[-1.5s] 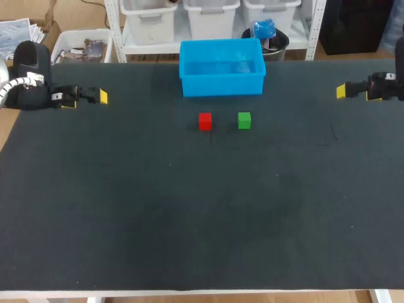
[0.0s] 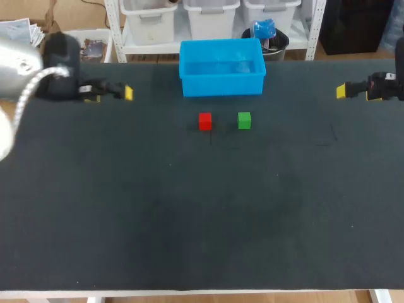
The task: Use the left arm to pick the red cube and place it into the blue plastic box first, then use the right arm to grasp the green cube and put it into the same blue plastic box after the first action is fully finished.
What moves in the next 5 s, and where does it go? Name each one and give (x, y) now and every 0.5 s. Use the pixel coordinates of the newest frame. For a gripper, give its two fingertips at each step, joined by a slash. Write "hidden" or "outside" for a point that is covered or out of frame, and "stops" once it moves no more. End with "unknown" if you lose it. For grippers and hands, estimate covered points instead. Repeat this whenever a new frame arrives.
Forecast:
robot's left gripper: (98, 98)/(128, 96) (128, 92)/(161, 91) (127, 91)/(162, 90) (158, 86)/(193, 87) (176, 82)/(212, 83) (181, 82)/(218, 84) (185, 92)/(221, 94) (187, 104)/(222, 102) (185, 116)/(219, 114) (187, 121)/(220, 119) (187, 126)/(221, 123)

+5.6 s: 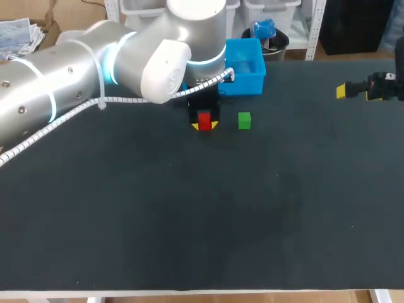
red cube: (205, 121) (205, 116) (200, 94) (195, 76) (187, 66) (180, 56) (180, 44) (174, 44) (174, 45) (185, 42) (195, 34)
robot's left gripper: (197, 127)/(209, 126) (197, 121)/(208, 121) (194, 102)/(206, 102) (188, 79)/(201, 78) (182, 74)/(195, 73) (173, 59)/(185, 61) (170, 47)/(181, 50) (165, 50)/(175, 53) (166, 50)/(174, 54) (178, 47)/(186, 51) (188, 38)/(196, 41)

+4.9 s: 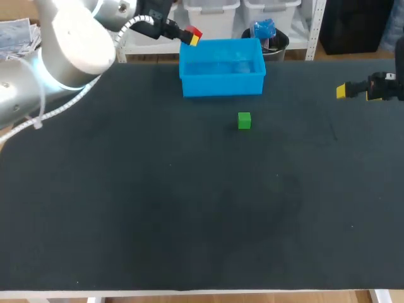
red cube: (193, 34) (201, 33) (208, 44) (210, 58) (212, 72) stops
robot's left gripper: (187, 38)/(194, 42) (195, 38)/(202, 41) (202, 48)/(209, 51) (202, 57)/(209, 60) (201, 58)/(214, 63) (198, 43)/(220, 52) (188, 28)/(211, 38) (177, 47)/(202, 57) (153, 71)/(182, 82) (128, 96)/(157, 109) (130, 90)/(157, 105)

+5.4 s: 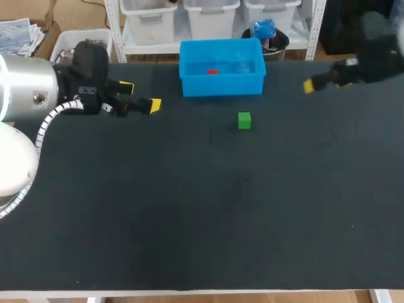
robot's right gripper: (309, 90)/(338, 85) (260, 97)/(293, 89) (258, 96)/(292, 88) (249, 96)/(286, 95) (238, 112)/(274, 115) (238, 110)/(274, 111) (232, 115)/(268, 110) (236, 110)/(271, 106) (233, 114)/(267, 112) (231, 118)/(264, 115) (232, 121)/(265, 117)

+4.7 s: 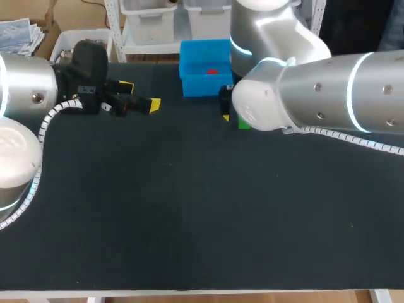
green cube: (244, 121) (245, 121) (247, 118) (250, 104) (251, 83) (252, 62) (250, 62) (247, 59) (244, 53) (241, 48) (239, 48)
robot's right gripper: (231, 119)/(264, 116) (233, 121)/(264, 118) (245, 122)/(256, 121) (244, 97)/(256, 97) (246, 65)/(259, 65) (247, 62)/(259, 63) (243, 61)/(256, 62) (240, 57)/(252, 58) (238, 51)/(250, 52) (236, 45)/(247, 46) (232, 48)/(243, 50)

